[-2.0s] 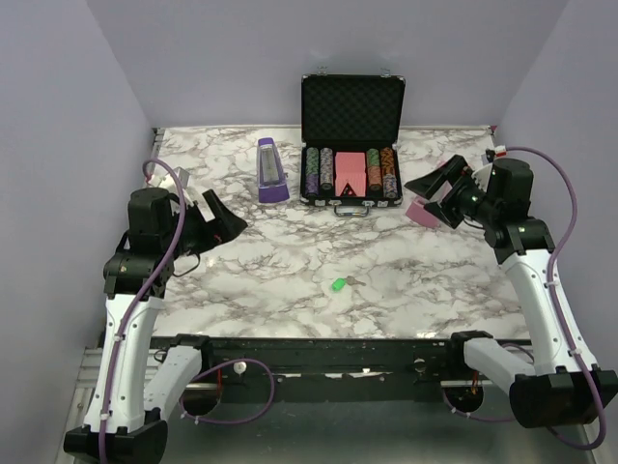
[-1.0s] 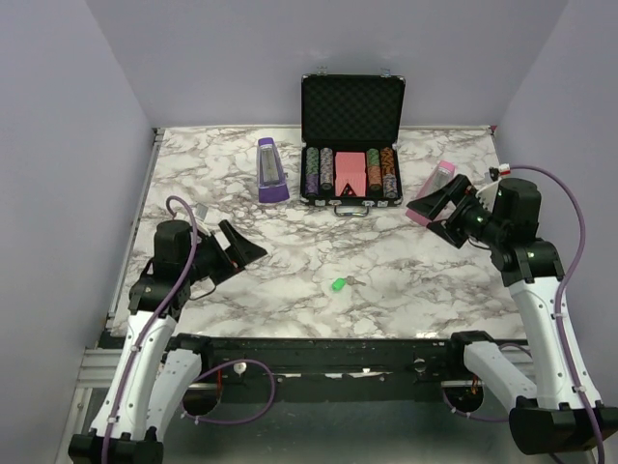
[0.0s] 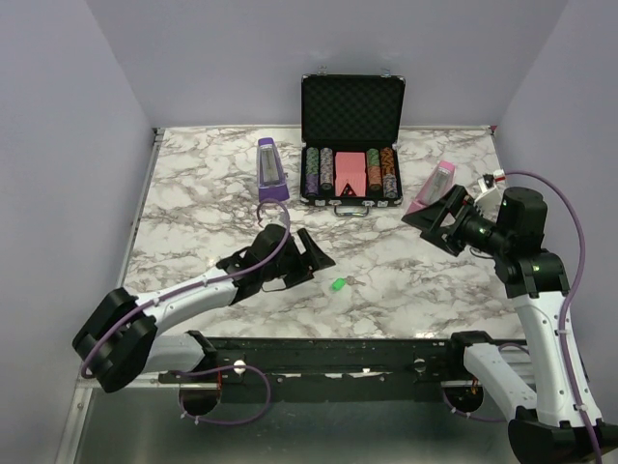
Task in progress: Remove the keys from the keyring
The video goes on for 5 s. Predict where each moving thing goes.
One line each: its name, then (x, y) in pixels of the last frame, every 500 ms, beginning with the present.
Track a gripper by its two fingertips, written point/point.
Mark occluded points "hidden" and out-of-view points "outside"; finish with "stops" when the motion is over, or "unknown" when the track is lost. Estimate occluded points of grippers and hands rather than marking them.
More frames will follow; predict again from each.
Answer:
keyring with silver key and green tag: (347, 283) (347, 283) (347, 283) (347, 283) (347, 283) (350, 284) (350, 283) (343, 279) (341, 256) (337, 232) (331, 209)
robot's left gripper: (314, 274)/(333, 262) (322, 275)/(340, 264) (327, 287)/(343, 277) (331, 286)/(344, 278) (337, 284)/(347, 278) (343, 283)/(344, 283) (345, 283)/(345, 283) (343, 274)/(343, 274) (345, 249)/(345, 249) (340, 229)/(340, 229) (330, 203)/(330, 203)
robot's right gripper: (406, 217)/(421, 233) (405, 219)/(422, 234) (405, 219)/(421, 234) (405, 221)/(421, 236) (404, 222)/(421, 237) (403, 222)/(420, 237) (402, 222)/(418, 237) (400, 213)/(412, 226) (404, 184)/(406, 195) (380, 168)/(374, 171) (348, 184)/(339, 183)

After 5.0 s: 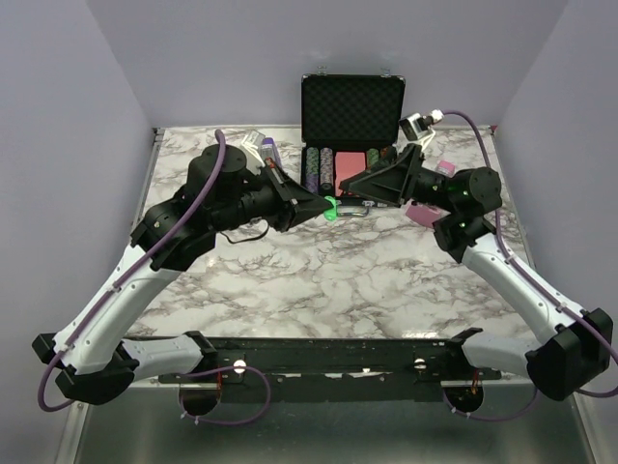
keyring with silver key and green tag: (331, 210) (323, 203) (318, 197) (314, 191) (313, 186) (312, 186) (310, 189) (307, 198) (314, 211) (330, 246) (333, 252)
robot's left gripper: (331, 204)/(331, 204) (323, 199)/(323, 199) (317, 189)/(317, 189) (315, 183)/(315, 183) (312, 177)/(312, 177) (311, 176)/(311, 176) (309, 179)/(309, 179) (305, 189)/(305, 188) (292, 218)/(300, 208) (269, 231)/(283, 236) (303, 237)/(314, 249)
robot's right gripper: (350, 184)/(340, 183) (333, 182)/(322, 180) (324, 183)/(312, 182) (320, 183)/(309, 182) (322, 183)/(312, 182) (319, 184)/(314, 183) (315, 185)/(312, 185) (308, 189)/(308, 189) (317, 204)/(317, 204) (331, 239)/(331, 239) (333, 245)/(333, 245)

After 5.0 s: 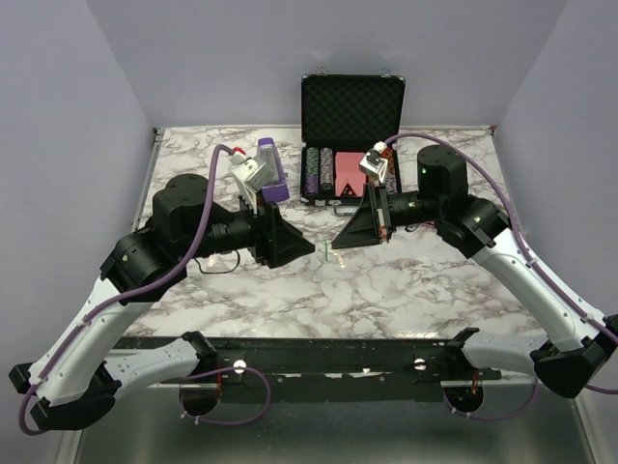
keyring with silver key and green tag: (333, 252) (335, 253) (336, 256) (336, 259) (332, 259) (339, 263) (345, 267) (346, 265) (339, 256) (339, 250) (339, 240)
robot's left gripper: (304, 236)/(315, 248) (316, 235)/(327, 251) (321, 238)/(330, 253) (330, 243)/(333, 248) (334, 246)/(334, 246) (340, 252)/(340, 252) (345, 257)/(345, 257) (345, 255)/(345, 255) (335, 247)/(335, 247) (335, 239)/(335, 239) (334, 226)/(334, 226)
robot's right gripper: (333, 245)/(333, 245) (333, 245)/(333, 245) (335, 247)/(335, 247) (335, 249)/(335, 249) (337, 249)/(337, 249) (344, 255)/(344, 255) (349, 258)/(349, 258) (354, 255)/(349, 252) (346, 239)/(344, 237) (345, 231)/(342, 229) (343, 222)/(341, 221)

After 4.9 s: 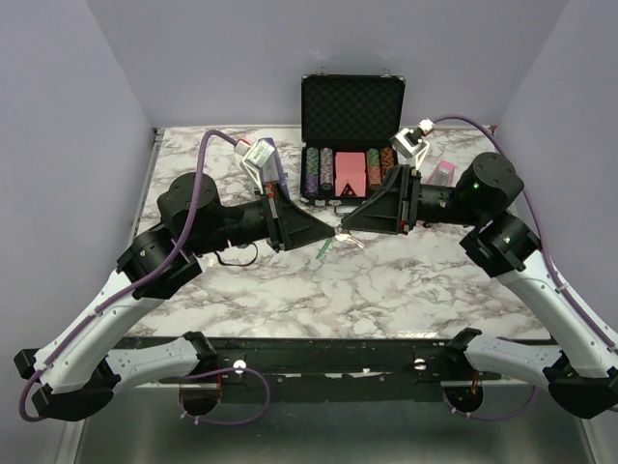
keyring with silver key and green tag: (339, 242) (337, 232) (337, 228) (334, 227) (333, 234) (354, 235) (358, 235) (355, 230) (350, 232) (353, 237) (354, 237)
robot's left gripper: (334, 229)/(334, 229) (335, 221)/(335, 221) (339, 217)/(339, 217) (338, 218)/(338, 218) (339, 224)/(340, 224) (322, 214)/(329, 221) (334, 225)/(336, 234) (349, 229)/(351, 237) (335, 215)/(340, 229) (347, 218)/(349, 223) (349, 221)/(349, 221)
robot's right gripper: (343, 223)/(341, 222) (342, 222)/(341, 221) (341, 221)/(340, 221) (340, 221)/(340, 221) (341, 225)/(341, 225) (352, 229)/(352, 229) (357, 231)/(357, 231) (355, 227)/(355, 227) stops

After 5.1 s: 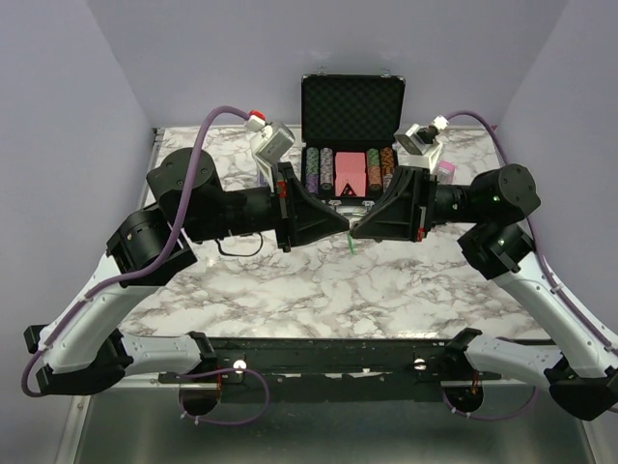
keyring with silver key and green tag: (353, 237) (345, 250) (351, 259) (344, 238) (316, 197) (331, 160) (322, 152) (302, 165) (290, 172) stops
robot's left gripper: (350, 224)/(350, 224) (347, 243)/(347, 243) (342, 245)/(352, 264) (292, 209)/(314, 231) (260, 170)/(293, 178) (265, 152)/(289, 150) (279, 149)/(289, 145) (283, 152)/(290, 153) (278, 154)/(285, 155) (285, 159)/(291, 159) (282, 159)/(287, 158)
robot's right gripper: (351, 230)/(351, 230) (349, 244)/(349, 244) (350, 249)/(350, 249) (347, 230)/(347, 230) (312, 196)/(312, 196) (334, 153)/(334, 153) (328, 143)/(328, 143) (299, 164)/(299, 164) (292, 168)/(292, 168) stops

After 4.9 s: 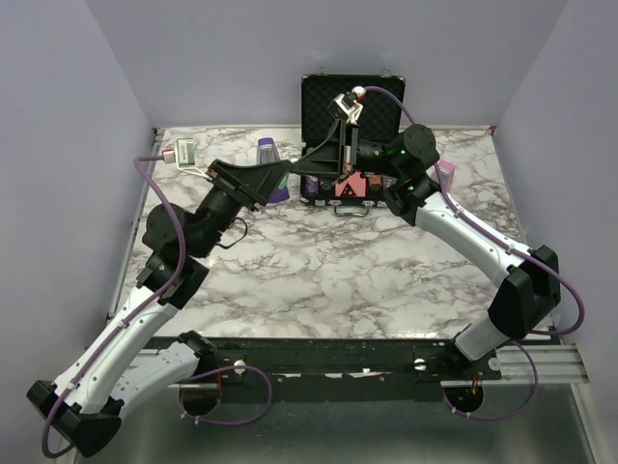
keyring with silver key and green tag: (287, 174) (289, 175) (285, 177) (285, 177) (286, 181) (291, 191) (292, 192) (289, 189) (280, 181) (281, 173) (282, 167)
robot's left gripper: (283, 161)/(288, 160) (284, 159)/(286, 159) (282, 157)/(284, 156) (283, 157)/(283, 157) (289, 161)/(289, 161) (299, 172)/(299, 172) (305, 179)/(305, 179) (305, 157)/(315, 159) (268, 151)/(284, 154) (251, 155)/(260, 156) (264, 147)/(271, 148)
robot's right gripper: (290, 168)/(290, 168) (288, 171)/(288, 171) (287, 172)/(287, 172) (286, 174)/(286, 174) (286, 178)/(286, 178) (291, 188)/(291, 188) (294, 194)/(294, 194) (287, 193)/(287, 193) (283, 180)/(283, 180) (280, 166)/(280, 166) (280, 166)/(280, 166)

